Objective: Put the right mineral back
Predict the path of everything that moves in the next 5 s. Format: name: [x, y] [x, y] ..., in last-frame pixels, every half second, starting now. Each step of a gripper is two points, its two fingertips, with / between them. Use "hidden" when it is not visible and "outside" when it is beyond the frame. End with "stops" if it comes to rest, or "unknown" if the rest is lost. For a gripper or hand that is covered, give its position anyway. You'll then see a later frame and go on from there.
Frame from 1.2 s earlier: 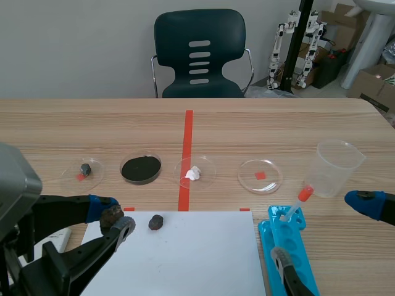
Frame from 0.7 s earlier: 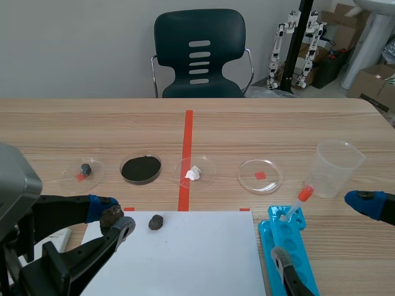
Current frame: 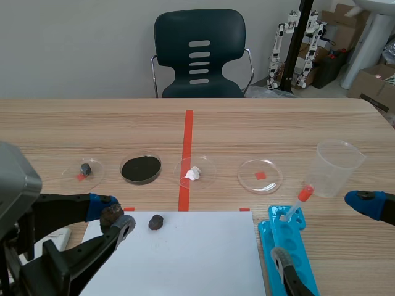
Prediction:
rough brown mineral: [112, 218] [112, 218] hidden hidden hidden hidden hidden hidden hidden hidden [223, 228]
robot's left gripper: [104, 203]/[112, 212] [104, 203]/[112, 212] [133, 193]/[140, 200] [189, 195]/[195, 201] [210, 198]/[216, 203] [217, 213]/[222, 218] [224, 210]/[230, 215] [218, 211]/[223, 216] [215, 212]/[221, 217] [212, 202]/[233, 221] [206, 193]/[240, 222]

